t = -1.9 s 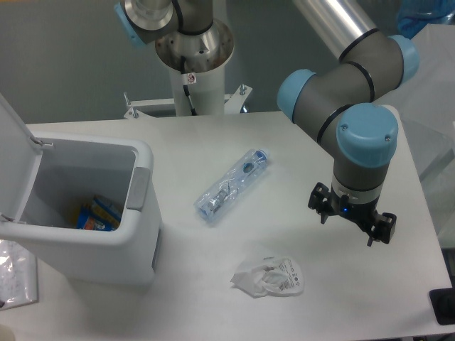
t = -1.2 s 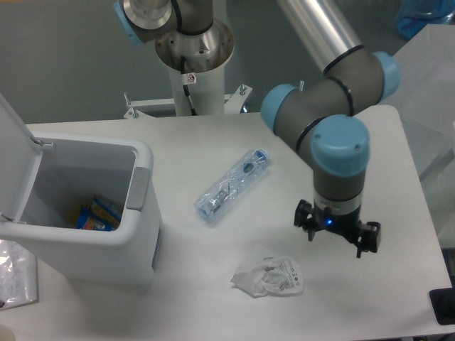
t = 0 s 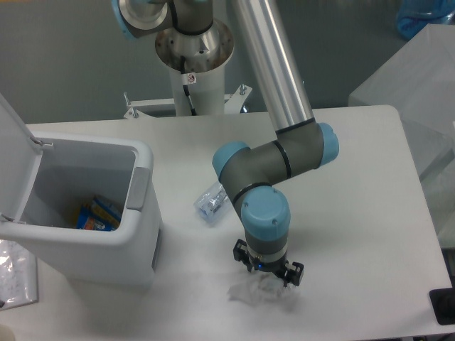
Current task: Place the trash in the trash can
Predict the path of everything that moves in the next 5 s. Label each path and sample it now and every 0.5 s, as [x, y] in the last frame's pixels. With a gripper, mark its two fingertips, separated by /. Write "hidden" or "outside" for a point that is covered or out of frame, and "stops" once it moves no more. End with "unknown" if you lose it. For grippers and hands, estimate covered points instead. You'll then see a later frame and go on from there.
crumpled white plastic wrapper: [264, 291] [266, 303] [270, 303] [232, 273] [181, 234] [131, 195] [113, 195] [106, 206] [98, 217] stops
gripper: [286, 282]/[249, 266] [271, 283]/[270, 283] [272, 282]/[271, 282] [264, 272]/[262, 272] [216, 248]/[214, 247] [161, 181]/[158, 180] [116, 177]/[99, 165] [135, 179]/[93, 150] [242, 200]/[195, 180] [255, 218]/[216, 196] [241, 211]/[208, 190]

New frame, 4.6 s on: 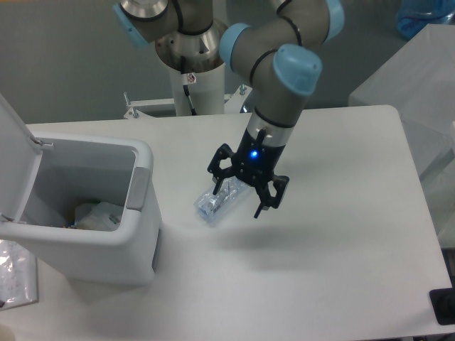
clear plastic bottle: [232, 185] [232, 185] [232, 185] [232, 185] [233, 187] [236, 197] [236, 217] [234, 237] [177, 220] [116, 206] [69, 205]
gripper: [255, 215]/[218, 193] [234, 211]/[203, 189] [224, 210]/[196, 188] [226, 216]/[198, 195] [218, 214]/[210, 207] [224, 222]/[216, 216] [231, 251]/[220, 246] [232, 261]/[217, 255] [197, 248]/[177, 237] [109, 229]/[86, 214] [47, 227]/[20, 206]

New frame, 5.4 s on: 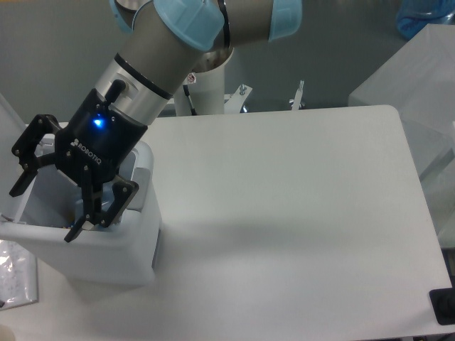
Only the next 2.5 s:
gripper: [70, 236]/[19, 195] [101, 245]/[47, 204] [262, 274]/[210, 247] [343, 273]/[292, 253] [375, 267]/[325, 251] [362, 262]/[318, 240]

